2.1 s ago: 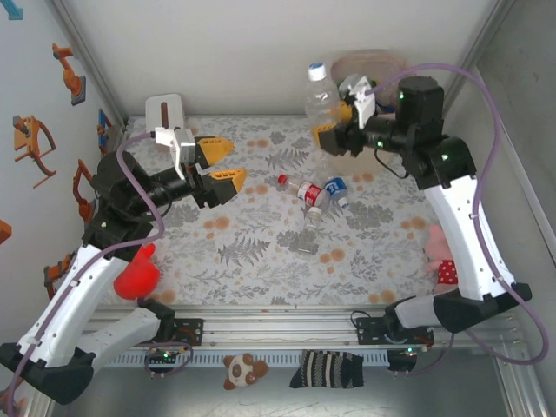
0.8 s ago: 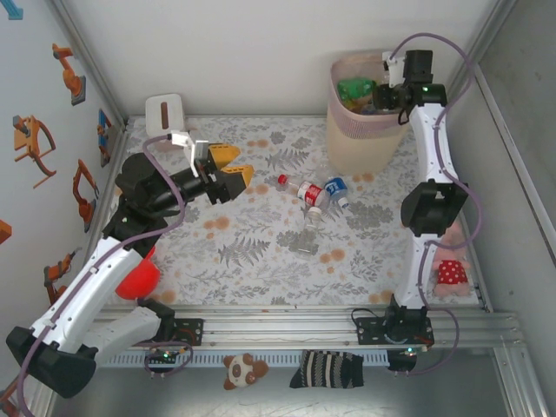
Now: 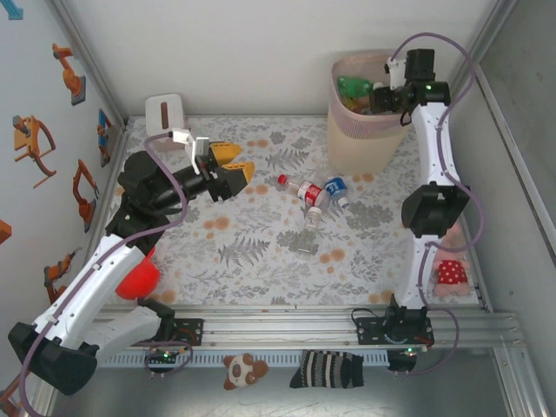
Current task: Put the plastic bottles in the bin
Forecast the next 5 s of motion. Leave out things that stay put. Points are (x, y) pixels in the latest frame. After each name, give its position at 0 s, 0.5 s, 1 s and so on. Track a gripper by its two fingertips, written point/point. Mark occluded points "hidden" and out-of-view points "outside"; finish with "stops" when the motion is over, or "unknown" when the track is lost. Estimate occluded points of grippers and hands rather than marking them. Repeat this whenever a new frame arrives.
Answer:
white-labelled clear bottle: (309, 231) (309, 231) (309, 231) (309, 231) (309, 231) (309, 231) (309, 231) (306, 227) (294, 201) (287, 165) (285, 140)
robot's left gripper: (240, 149)/(252, 167) (241, 150)/(252, 167) (255, 161)/(267, 172) (277, 189)/(291, 198) (297, 208)/(314, 217) (302, 209)/(322, 218) (308, 216)/(325, 224) (306, 222)/(318, 228) (297, 195)/(309, 199) (280, 151)/(290, 152) (290, 124)/(294, 131)
robot's right gripper: (376, 102)/(399, 98) (387, 88)/(411, 85) (383, 100)/(403, 100) (391, 112)/(412, 114) (391, 130)/(413, 132) (393, 136)/(416, 137) (394, 140)/(416, 141) (395, 140)/(418, 140) (398, 136)/(420, 137) (384, 130)/(401, 130) (329, 140)/(340, 129)

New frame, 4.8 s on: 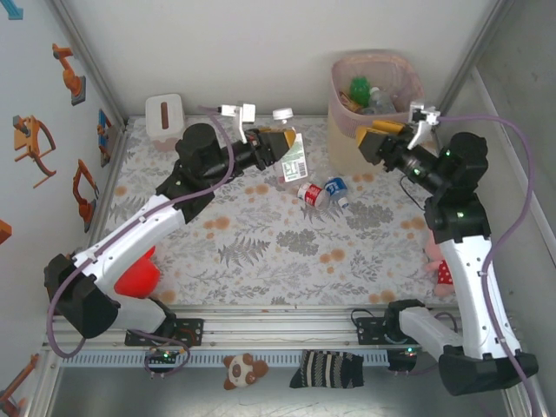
white-labelled clear bottle: (289, 151) (281, 128) (275, 108) (283, 94) (323, 78) (386, 65) (401, 78) (391, 86) (386, 89) stops
robot's left gripper: (287, 133)/(294, 136) (279, 109)/(280, 118) (267, 85)/(266, 94) (258, 78)/(257, 94) (249, 99)/(260, 109) (246, 127)/(261, 134) (237, 134)/(254, 141) (233, 138)/(251, 143) (233, 138)/(252, 144) (233, 139)/(252, 145) (228, 139)/(248, 145)
robot's right gripper: (358, 129)/(371, 125) (307, 143)/(315, 129) (280, 134)/(284, 124) (283, 126)/(286, 118) (314, 106)/(326, 102) (375, 78)/(386, 86) (396, 70)/(399, 84) (383, 75)/(384, 89) (387, 53)/(388, 77) (386, 50)/(389, 66) (380, 62)/(382, 70)

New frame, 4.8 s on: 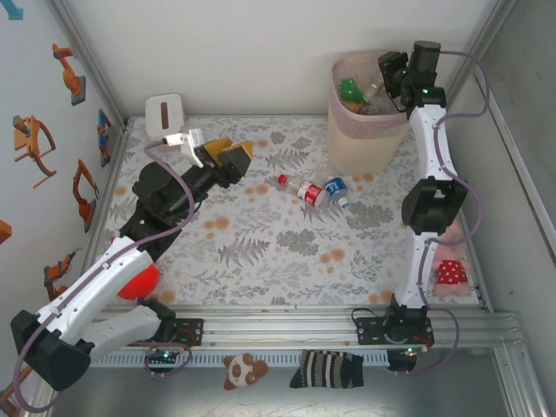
robot's left gripper: (230, 139)/(249, 145) (229, 140)/(248, 145) (229, 142)/(248, 148) (231, 145)/(250, 150) (244, 152)/(264, 155) (256, 168)/(273, 164) (264, 172)/(277, 159) (275, 184)/(285, 169) (281, 184)/(287, 171) (283, 185)/(287, 175) (279, 185)/(282, 177)
robot's right gripper: (381, 61)/(383, 71) (380, 65)/(382, 71) (388, 72)/(391, 77) (398, 83)/(402, 88) (404, 82)/(409, 87) (411, 112)/(418, 117) (420, 124)/(427, 129) (422, 129)/(430, 134) (426, 132)/(434, 137) stops

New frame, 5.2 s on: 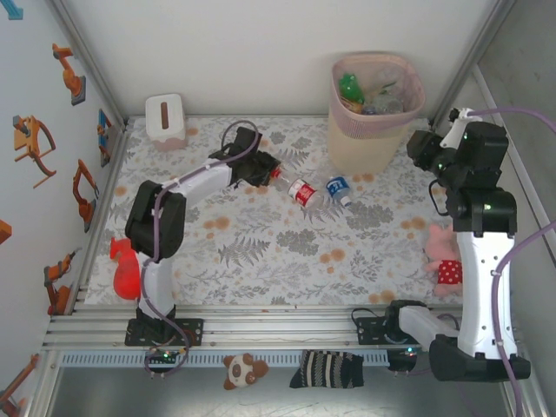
red-labelled bottle with red cap: (298, 189) (295, 167) (306, 164) (303, 172) (305, 179) (325, 146) (345, 113) (363, 83) (368, 79) (372, 77) (368, 82)
robot's left gripper: (274, 175)/(279, 168) (275, 139)/(280, 135) (296, 128)/(298, 128) (299, 134)/(300, 139) (304, 142)/(304, 148) (304, 141)/(304, 147) (277, 125)/(283, 143) (249, 129)/(262, 146) (243, 133)/(258, 149) stops
robot's right gripper: (415, 136)/(426, 140) (376, 141)/(390, 143) (330, 164)/(343, 153) (307, 188)/(314, 170) (300, 198)/(305, 179) (299, 198)/(303, 180) (301, 179)/(307, 165) (350, 91)/(365, 88) (367, 68)/(383, 69) (361, 84)/(381, 85) (364, 84)/(387, 85)

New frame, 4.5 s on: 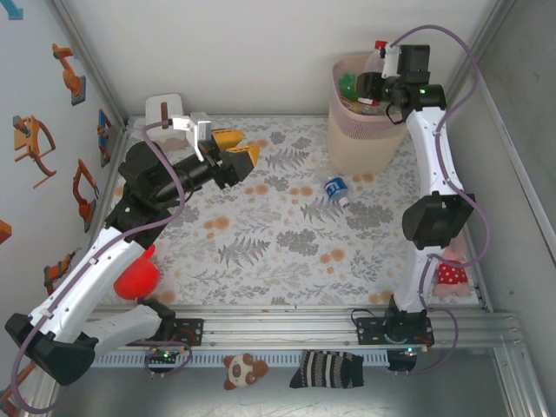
red-labelled bottle with red cap: (373, 76) (368, 81) (364, 86) (360, 90) stops
robot's left gripper: (243, 134)/(257, 149) (242, 133)/(257, 149) (242, 133)/(257, 149) (241, 134)/(256, 149) (241, 135)/(257, 149) (240, 142)/(256, 154) (233, 147)/(251, 154) (230, 153)/(248, 158) stops
robot's right gripper: (361, 84)/(380, 85) (364, 84)/(387, 85) (369, 81)/(377, 82) (362, 93)/(368, 94) (364, 92)/(372, 93) (375, 94)/(384, 95) (349, 151)/(359, 151) (337, 193)/(351, 190) (335, 206)/(349, 202) stops

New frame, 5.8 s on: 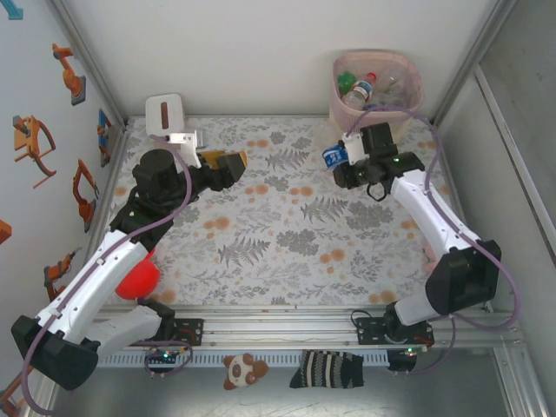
blue-labelled bottle: (333, 150) (367, 92) (389, 68) (390, 67) (383, 70) (371, 82) (374, 85) stops
robot's left gripper: (225, 152)/(244, 156) (223, 152)/(243, 156) (221, 152)/(240, 156) (221, 152)/(240, 155) (221, 151)/(240, 154) (219, 150)/(239, 153) (218, 150)/(238, 153) (215, 150)/(235, 153) (215, 150)/(235, 153) (208, 156)/(230, 158) (179, 171)/(212, 172)
robot's right gripper: (337, 176)/(345, 173) (362, 123)/(371, 122) (392, 91)/(401, 92) (382, 93)/(390, 95) (372, 94)/(380, 98) (369, 93)/(383, 100) (379, 69)/(392, 75) (364, 59)/(373, 63) (375, 72)/(384, 76) (390, 75)/(401, 80) (384, 130)/(416, 139)

